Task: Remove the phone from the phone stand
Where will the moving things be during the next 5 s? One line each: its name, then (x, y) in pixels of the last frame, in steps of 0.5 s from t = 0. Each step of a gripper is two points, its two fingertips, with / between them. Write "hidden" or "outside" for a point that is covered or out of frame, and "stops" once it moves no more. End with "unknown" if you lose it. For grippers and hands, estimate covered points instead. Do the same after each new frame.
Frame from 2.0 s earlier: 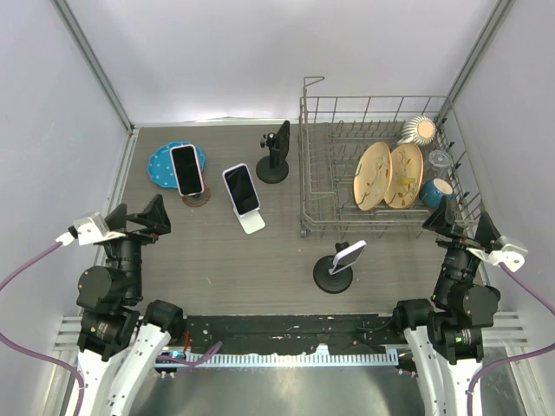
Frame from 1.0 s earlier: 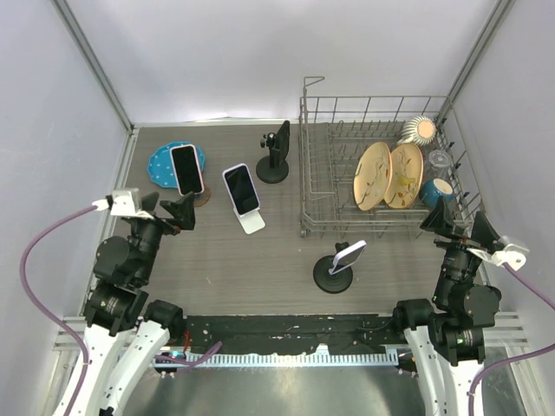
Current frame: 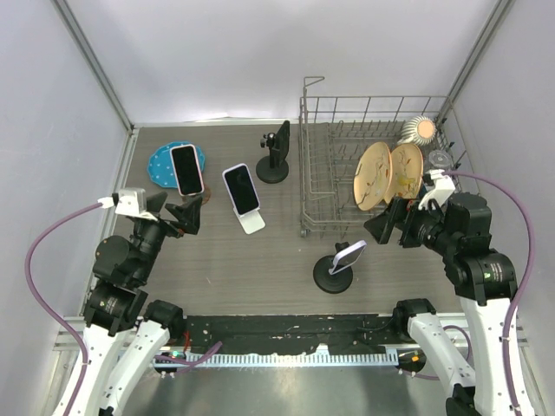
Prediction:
black round-base phone stand: (334, 270) (334, 270) (334, 270) (334, 270) (334, 270) (334, 270) (334, 270) (334, 270) (333, 269) (312, 257) (274, 242)
robot's left gripper: (168, 192)/(200, 195) (169, 192)/(202, 196) (171, 191)/(203, 195) (173, 191)/(205, 195) (174, 191)/(206, 195) (230, 187)/(254, 200) (308, 214)/(332, 241) (335, 235)/(357, 265) (346, 252)/(353, 263) (324, 248)/(327, 252) (269, 218)/(272, 220)
robot's right gripper: (367, 224)/(395, 224) (353, 239)/(376, 228) (348, 238)/(373, 226) (338, 241)/(365, 228) (337, 251)/(361, 234) (350, 226)/(380, 210) (379, 215)/(414, 212) (390, 213)/(425, 214) (389, 214)/(424, 215) (388, 215)/(424, 216) (363, 216)/(396, 212)

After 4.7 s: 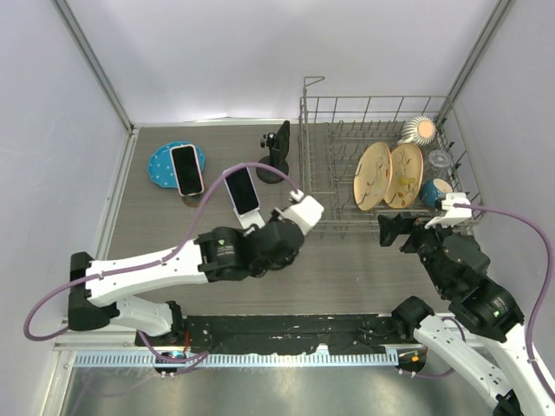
black round-base phone stand: (279, 242) (269, 242) (266, 244) (263, 243) (261, 243) (260, 243) (260, 243) (260, 243) (265, 245) (278, 250) (280, 250)
robot's left gripper: (287, 229)/(290, 231) (269, 218)/(272, 219) (267, 221)/(271, 222) (263, 218)/(268, 219) (233, 200)/(267, 204) (175, 203)/(208, 199) (187, 208)/(219, 210) (190, 210)/(221, 213) (214, 219)/(240, 231) (253, 230)/(274, 251) (261, 226)/(283, 247)
robot's right gripper: (380, 216)/(415, 215) (352, 215)/(385, 210) (349, 214)/(380, 207) (339, 217)/(369, 209) (313, 215)/(339, 204) (279, 221)/(306, 205) (253, 227)/(287, 215) (254, 218)/(282, 213) (268, 219)/(272, 218) (287, 224)/(291, 222) (291, 226)/(295, 224)

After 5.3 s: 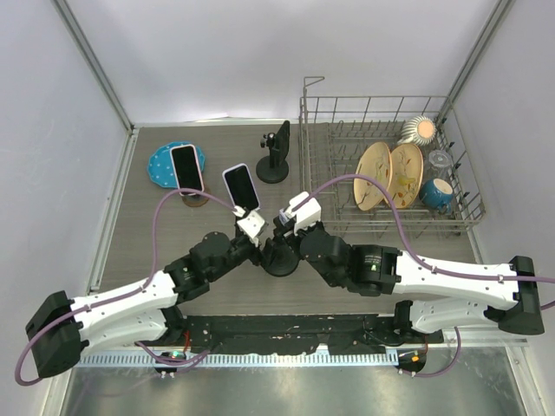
phone in lavender case: (287, 231) (286, 231) (283, 230) (283, 229) (284, 228) (285, 229) (281, 232) (275, 236) hidden hidden (313, 235)
black round-base phone stand: (280, 250) (280, 250) (273, 253) (273, 253) (273, 252) (274, 254) (271, 259) (263, 261) (252, 258) (255, 257) (263, 245)
robot's left gripper: (268, 225)/(285, 242) (280, 237)/(280, 237) (274, 238)/(274, 239) (273, 238)/(273, 238) (272, 234)/(273, 234) (274, 233)/(275, 234) (268, 237)/(269, 238) (262, 238)/(263, 238) (244, 232)/(245, 232) (250, 229)/(251, 230) (263, 220)/(263, 221)
robot's right gripper: (289, 227)/(293, 224) (287, 225)/(292, 222) (275, 218)/(298, 208) (277, 217)/(286, 213) (279, 218)/(283, 216) (282, 218)/(286, 217) (280, 220)/(285, 219) (278, 220)/(283, 219) (308, 218)/(313, 218) (304, 219)/(308, 218) (309, 222)/(313, 220)

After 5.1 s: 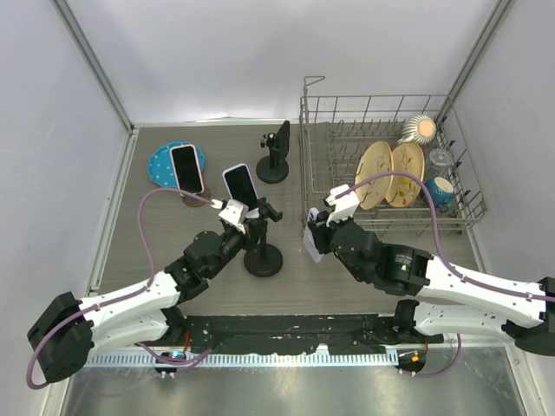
phone in lavender case: (313, 235) (318, 234) (315, 229) (297, 201) (287, 182) (293, 174) (290, 177) (276, 184) (209, 168) (156, 200) (149, 217)
black round-base phone stand: (264, 244) (271, 239) (277, 237) stops
robot's left gripper: (265, 219)/(266, 219) (269, 214)/(276, 218) (238, 204)/(264, 216) (252, 194)/(282, 213) (268, 189)/(300, 213) (275, 182)/(303, 197) (290, 189)/(293, 191) (277, 188)/(280, 190) (200, 177)/(204, 177) (155, 210)/(158, 208) (152, 219)/(154, 217)
robot's right gripper: (312, 222)/(316, 220) (316, 221)/(321, 220) (316, 220)/(321, 218) (296, 182)/(301, 182) (292, 166)/(297, 167) (299, 165)/(303, 166) (299, 166)/(303, 167) (300, 152)/(326, 163) (321, 164)/(352, 168) (332, 194)/(367, 191) (352, 201)/(386, 201)

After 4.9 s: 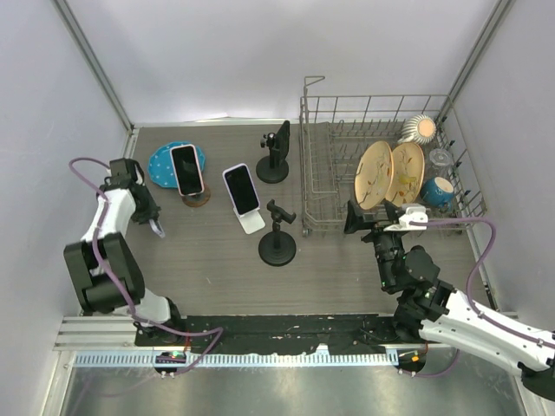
phone in lavender case: (150, 217) (140, 220) (135, 225) stops
black round-base phone stand: (277, 237) (277, 237) (277, 237) (277, 237) (277, 237) (277, 237) (277, 237) (277, 237) (283, 216) (285, 192) (286, 182)
robot's left gripper: (152, 220)/(154, 219) (142, 223)/(147, 220) (131, 240)/(150, 230) (119, 240)/(146, 226) (170, 210)/(200, 202) (198, 210)/(227, 213) (179, 210)/(211, 218) (172, 213)/(205, 219) stops
robot's right gripper: (350, 201)/(385, 201) (357, 199)/(390, 200) (355, 200)/(389, 200) (351, 202)/(385, 201) (344, 205)/(377, 202) (302, 215)/(330, 196) (265, 217)/(289, 195) (269, 226)/(285, 210) (275, 206)/(287, 196) (278, 175)/(292, 169) (279, 165)/(294, 160)

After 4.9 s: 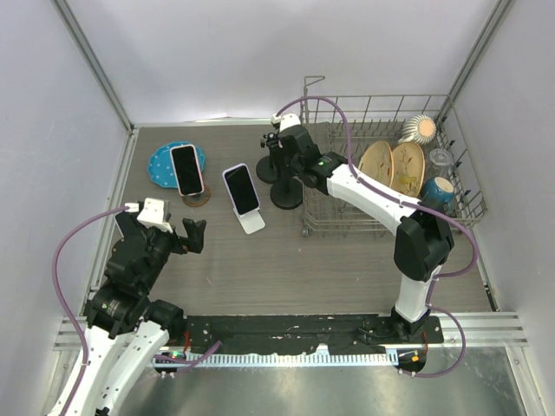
black round-base phone stand: (272, 161) (272, 161) (272, 161) (271, 161) (267, 161) (262, 161) (253, 152) (256, 140) (260, 168) (267, 214) (276, 251)
black phone: hidden hidden (283, 141) hidden hidden (274, 142) (266, 132) (273, 120) (280, 144) (283, 187) (283, 227)
robot's left gripper: (172, 213)/(205, 219) (171, 213)/(205, 220) (171, 213)/(205, 220) (171, 214)/(204, 220) (172, 214)/(205, 221) (173, 214)/(206, 222) (173, 214)/(206, 221) (173, 214)/(206, 221) (174, 214)/(207, 221) (196, 216)/(224, 231) (218, 218)/(241, 231)
robot's right gripper: (280, 165)/(294, 160) (273, 149)/(300, 144) (277, 122)/(303, 123) (272, 133)/(293, 134) (275, 132)/(281, 132) (272, 130)/(277, 129) (266, 120)/(271, 119) (278, 107)/(283, 106) (291, 109)/(296, 108) (280, 188)/(284, 185) (280, 220)/(284, 217)

